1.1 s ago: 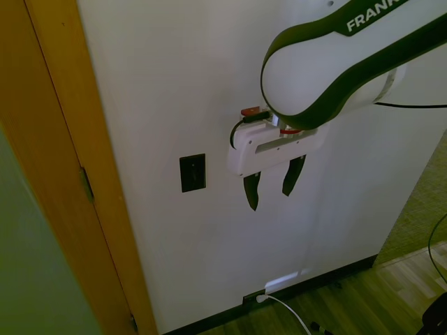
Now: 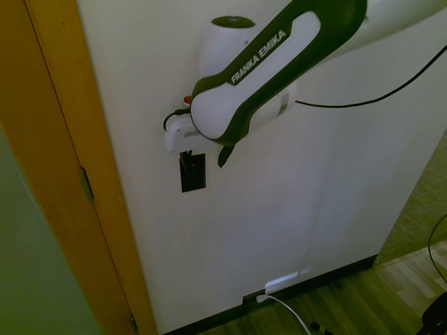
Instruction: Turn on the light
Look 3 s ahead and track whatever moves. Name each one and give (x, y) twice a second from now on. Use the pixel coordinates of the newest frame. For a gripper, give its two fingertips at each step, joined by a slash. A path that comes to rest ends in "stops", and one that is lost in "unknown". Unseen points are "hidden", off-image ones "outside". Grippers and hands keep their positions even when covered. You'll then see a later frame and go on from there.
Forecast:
robot gripper: (189, 175)/(221, 167) (188, 179)/(213, 173) (187, 184)/(206, 179) (192, 188)/(198, 186) (195, 184)/(198, 183) (193, 180)/(196, 179) (191, 177)/(194, 177)

